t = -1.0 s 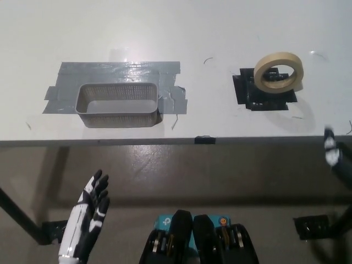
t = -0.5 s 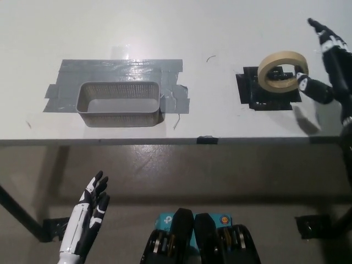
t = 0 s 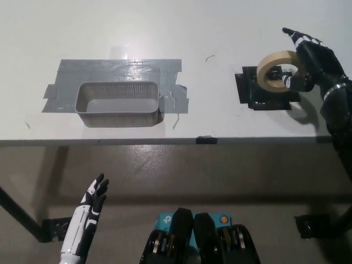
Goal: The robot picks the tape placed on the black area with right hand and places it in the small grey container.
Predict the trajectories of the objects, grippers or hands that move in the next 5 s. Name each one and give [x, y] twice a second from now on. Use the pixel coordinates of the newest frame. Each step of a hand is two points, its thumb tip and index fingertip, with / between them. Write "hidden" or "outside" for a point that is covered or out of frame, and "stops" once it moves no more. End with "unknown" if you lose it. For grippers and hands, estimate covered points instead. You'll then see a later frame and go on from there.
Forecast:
beige masking tape roll: [281, 71] [281, 71] [281, 71] [281, 72] [268, 62] [167, 9] [134, 52] [120, 80] [121, 88] [125, 92] [125, 93]
left robot hand: [104, 195]/[102, 174] [106, 196]/[105, 175] [107, 196]/[105, 175] [109, 197]/[106, 175] [109, 197]/[106, 175] [112, 195]/[110, 174] [122, 198]/[123, 175] [131, 201]/[133, 175] [133, 201]/[136, 174] stops
right robot hand: [283, 78]/[284, 29] [280, 76]/[279, 31] [279, 74]/[278, 34] [280, 69]/[277, 50] [265, 56]/[260, 19] [169, 0]/[162, 0] [131, 40]/[121, 31] [114, 68]/[105, 52] [114, 77]/[103, 49] [117, 77]/[106, 34] [115, 62]/[115, 6]

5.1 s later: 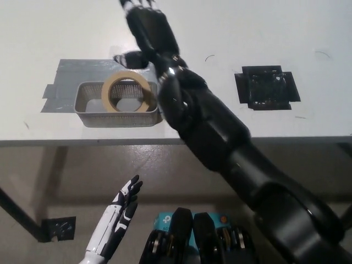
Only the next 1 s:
left robot hand: [136, 202]/[138, 175] [134, 184]/[136, 160] [119, 162]/[120, 141]
right robot hand: [114, 58]/[117, 0] [207, 113]/[224, 51] [254, 168]/[288, 118]

